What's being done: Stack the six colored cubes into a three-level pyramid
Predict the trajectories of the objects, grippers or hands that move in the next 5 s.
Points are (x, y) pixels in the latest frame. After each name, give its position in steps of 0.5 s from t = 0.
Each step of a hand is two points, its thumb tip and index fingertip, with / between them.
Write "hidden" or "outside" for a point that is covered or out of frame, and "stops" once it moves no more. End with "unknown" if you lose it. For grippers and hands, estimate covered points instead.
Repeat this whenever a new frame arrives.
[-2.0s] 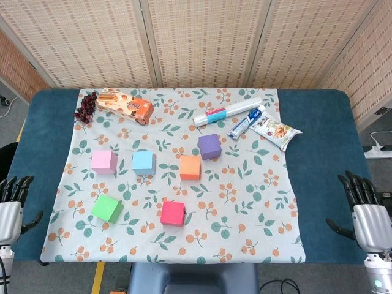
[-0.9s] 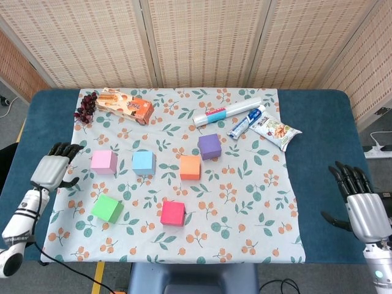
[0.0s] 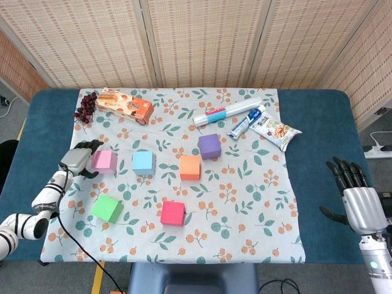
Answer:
pink cube: (104, 162) (107, 160) (120, 162) (124, 163) stops
left robot hand: (98, 173)/(103, 143) (102, 169)/(105, 148) (115, 170)/(119, 149) (119, 171)/(124, 150) (121, 170)/(126, 150) (122, 170)/(126, 150) (122, 171)/(127, 149) (119, 171)/(126, 141) (106, 171)/(111, 139) (93, 184)/(99, 155) (93, 191)/(100, 162)
right robot hand: (320, 207)/(326, 162) (320, 206)/(327, 161) (323, 207)/(331, 162) (324, 207)/(332, 162) (325, 208)/(334, 162) (326, 208)/(336, 162) (327, 209)/(337, 163) (319, 207)/(325, 162) (281, 201)/(276, 157) (226, 188)/(209, 151) (201, 183)/(184, 151)

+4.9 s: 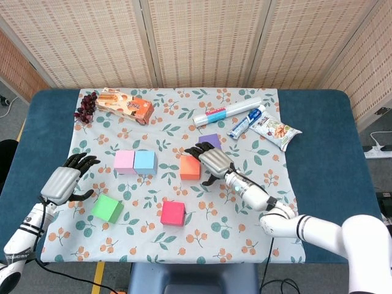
orange cube: (190, 167) (188, 166) (182, 165) (172, 163) (166, 163) stops
left robot hand: (93, 190)/(100, 162) (94, 191)/(101, 162) (94, 192)/(101, 163) (94, 193)/(101, 164) (93, 194)/(101, 165) (94, 194)/(101, 165) (94, 194)/(102, 165) (94, 194)/(102, 165) (94, 192)/(103, 163) (92, 168)/(99, 140) (105, 161)/(112, 134)
right robot hand: (203, 184)/(185, 151) (195, 180)/(181, 151) (186, 176)/(175, 151) (177, 174)/(165, 149) (170, 174)/(158, 149) (169, 174)/(157, 149) (169, 173)/(156, 148) (168, 173)/(154, 146) (169, 175)/(153, 143) (186, 166)/(168, 130) (238, 158)/(225, 115)

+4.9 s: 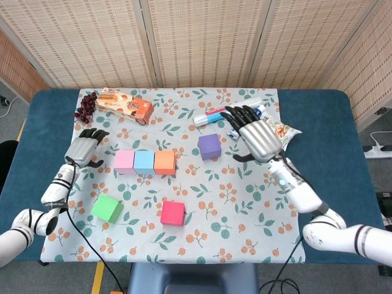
pink cube: (126, 162) (126, 162) (133, 162) (141, 162) (145, 162) stops
light blue cube: (145, 162) (145, 162) (152, 162) (160, 162) (164, 162) stops
orange cube: (165, 162) (165, 162) (172, 162) (179, 163) (183, 163) stops
green cube: (107, 208) (107, 208) (107, 208) (107, 208) (107, 208) (107, 208) (107, 208) (107, 208) (108, 207) (110, 183) (126, 156)
left robot hand: (103, 161)/(109, 134) (115, 161)/(122, 134) (123, 161)/(131, 135) (131, 161)/(141, 135) (133, 161)/(141, 133) (111, 166)/(120, 137) (98, 201)/(113, 172) (95, 219)/(113, 189) (98, 217)/(111, 194) (103, 193)/(111, 170) (119, 166)/(124, 143)
right robot hand: (233, 156)/(221, 113) (254, 165)/(244, 121) (258, 165)/(250, 121) (263, 165)/(255, 121) (268, 164)/(261, 120) (278, 169)/(274, 123) (286, 176)/(284, 130) (287, 178)/(285, 133) (289, 185)/(287, 139) (294, 192)/(294, 146) (301, 195)/(303, 149)

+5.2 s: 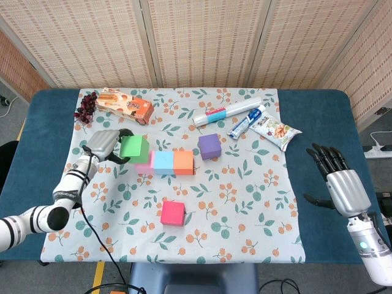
green cube: (135, 149) (144, 152) (151, 154) stops
left robot hand: (129, 159)/(133, 135) (140, 161)/(143, 138) (147, 162)/(151, 140) (148, 162)/(153, 140) (148, 163)/(153, 140) (146, 162)/(152, 136) (139, 160)/(146, 127) (101, 170)/(104, 136) (87, 181)/(89, 149) (85, 184)/(86, 151) (85, 186)/(87, 153)
right robot hand: (304, 195)/(307, 149) (307, 196)/(311, 150) (310, 196)/(314, 150) (311, 195)/(316, 149) (312, 195)/(317, 149) (311, 194)/(316, 148) (309, 192)/(311, 145) (271, 177)/(263, 136) (233, 161)/(221, 126) (218, 158)/(207, 126) (215, 157)/(206, 133)

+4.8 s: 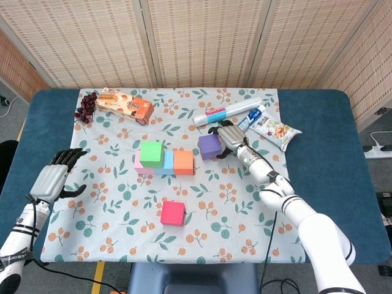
purple cube: (209, 146) (203, 148) (197, 148) (187, 150) (179, 153) (175, 155) (174, 155) stops
left robot hand: (86, 186)/(87, 152) (85, 187)/(87, 154) (85, 189)/(88, 157) (85, 193)/(89, 160) (87, 194)/(91, 161) stops
right robot hand: (217, 157)/(208, 132) (211, 157)/(202, 133) (204, 157)/(197, 134) (193, 159)/(188, 135) (185, 162)/(180, 139) (181, 163)/(176, 140) (180, 163)/(175, 140) (179, 164)/(174, 140) stops

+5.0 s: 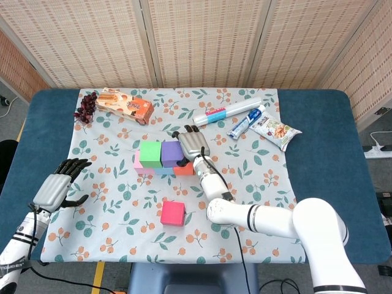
left robot hand: (88, 195)/(91, 163) (88, 195)/(91, 163) (87, 195)/(91, 163) (87, 195)/(91, 163) (86, 195)/(90, 162) (86, 195)/(89, 162) (86, 195)/(89, 163) (90, 199)/(95, 169) (108, 211)/(119, 185) (139, 226)/(158, 199) (160, 227)/(180, 200)
right robot hand: (177, 163)/(172, 137) (176, 164)/(170, 132) (178, 166)/(171, 131) (189, 160)/(182, 125) (189, 157)/(182, 123) (183, 158)/(176, 124) (183, 159)/(175, 125) (201, 156)/(193, 120) (240, 155)/(237, 115) (281, 159)/(284, 118) (294, 163)/(300, 122)

